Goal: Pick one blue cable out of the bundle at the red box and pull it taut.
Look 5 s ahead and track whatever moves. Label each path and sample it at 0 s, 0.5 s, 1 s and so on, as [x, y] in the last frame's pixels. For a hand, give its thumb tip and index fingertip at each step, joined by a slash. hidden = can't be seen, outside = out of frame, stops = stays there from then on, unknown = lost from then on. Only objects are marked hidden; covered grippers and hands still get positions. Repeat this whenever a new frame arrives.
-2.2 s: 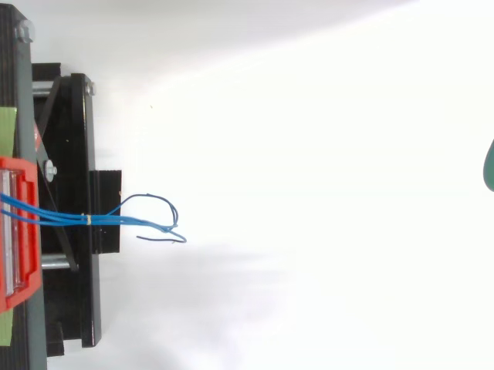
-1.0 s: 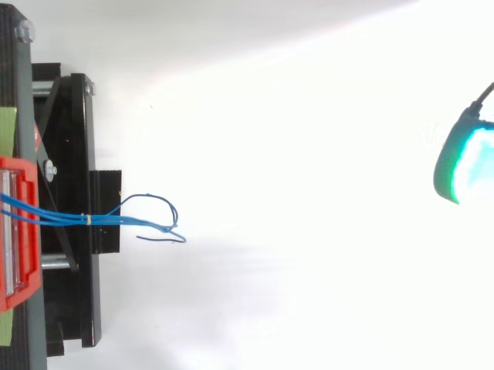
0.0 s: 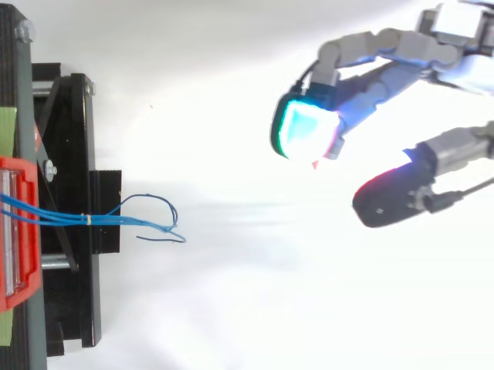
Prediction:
blue cable bundle: [104, 219] [104, 219] [104, 219] [104, 219] [104, 219] [107, 219] [112, 219] [116, 220] stops
robot hand: [354, 202]/[299, 159] [250, 197]/[207, 150] [170, 213]/[135, 162] [134, 229]/[87, 172] [123, 246]/[77, 189] [119, 259]/[81, 204] [117, 270]/[89, 218] [116, 281]/[96, 233] [115, 271]/[103, 232] [93, 268]/[85, 234] [83, 262]/[79, 247]

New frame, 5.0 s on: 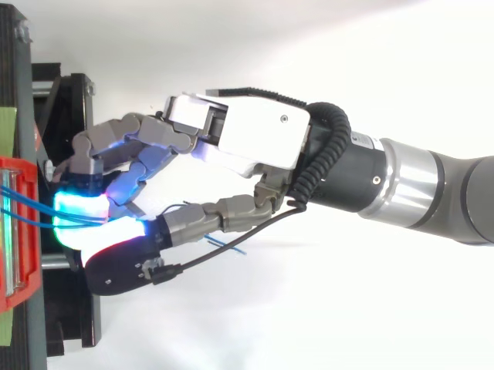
blue cable bundle: [119, 220] [117, 210] [115, 202] [114, 201] [114, 201] [114, 202] [114, 203] [115, 203] [115, 206] [119, 217] [126, 223]
robot hand: [83, 262]/[79, 247] [84, 262]/[77, 238] [87, 262]/[80, 233] [86, 250]/[80, 230] [87, 247]/[81, 230] [88, 247]/[82, 230] [90, 247]/[83, 230] [88, 242]/[83, 231] [90, 239]/[83, 234] [109, 247]/[105, 244] [119, 256]/[113, 250]

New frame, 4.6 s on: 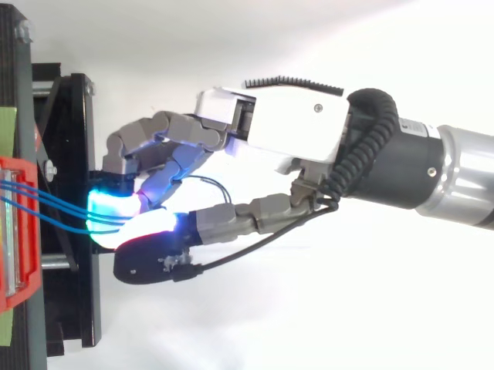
blue cable bundle: [120, 220] [127, 224] [131, 227] stops
robot hand: [114, 249]/[110, 247] [120, 258]/[113, 251] [124, 265]/[115, 254] [124, 269]/[116, 254] [125, 273]/[116, 254] [134, 291]/[117, 254] [131, 286]/[118, 255] [126, 272]/[118, 256] [127, 278]/[119, 257] [127, 279]/[120, 258] [124, 267]/[119, 258]

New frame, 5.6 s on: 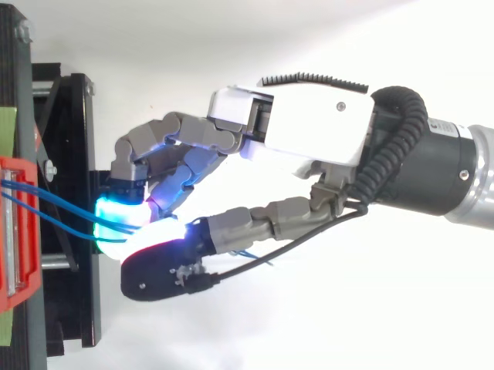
robot hand: [121, 264]/[120, 258] [132, 288]/[120, 260] [142, 312]/[121, 261] [143, 317]/[122, 262] [142, 317]/[123, 263] [135, 308]/[124, 264] [117, 282]/[126, 264] [126, 298]/[125, 266] [128, 306]/[124, 266] [115, 280]/[123, 265] [123, 290]/[125, 265]

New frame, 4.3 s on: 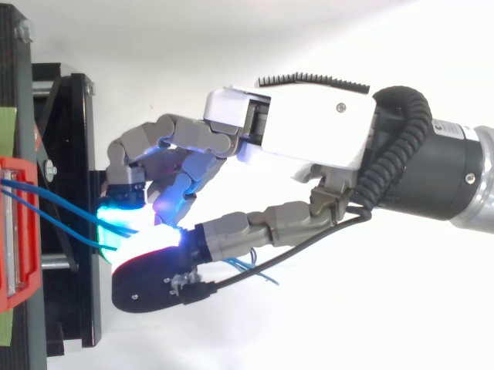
blue cable bundle: [134, 236] [134, 237] [134, 239] [132, 243] [133, 242] [132, 242] [132, 241] [132, 241] [132, 243] [128, 242] [122, 240]
robot hand: [112, 276]/[123, 265] [120, 286]/[124, 265] [128, 300]/[124, 265] [131, 317]/[119, 266] [112, 283]/[117, 265] [111, 273]/[117, 264] [110, 270]/[118, 264] [113, 272]/[119, 265] [131, 295]/[119, 266] [132, 294]/[120, 265] [115, 270]/[120, 264]

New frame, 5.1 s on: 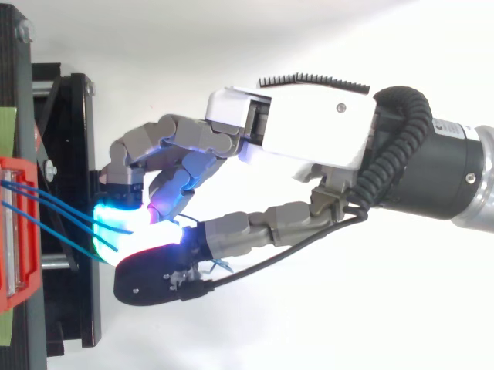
robot hand: [115, 269]/[120, 264] [141, 315]/[122, 264] [123, 295]/[125, 266] [126, 304]/[126, 266] [112, 268]/[124, 258] [109, 258]/[121, 254] [111, 260]/[119, 252] [114, 263]/[123, 252] [114, 263]/[127, 252] [113, 260]/[123, 250] [110, 249]/[121, 247]

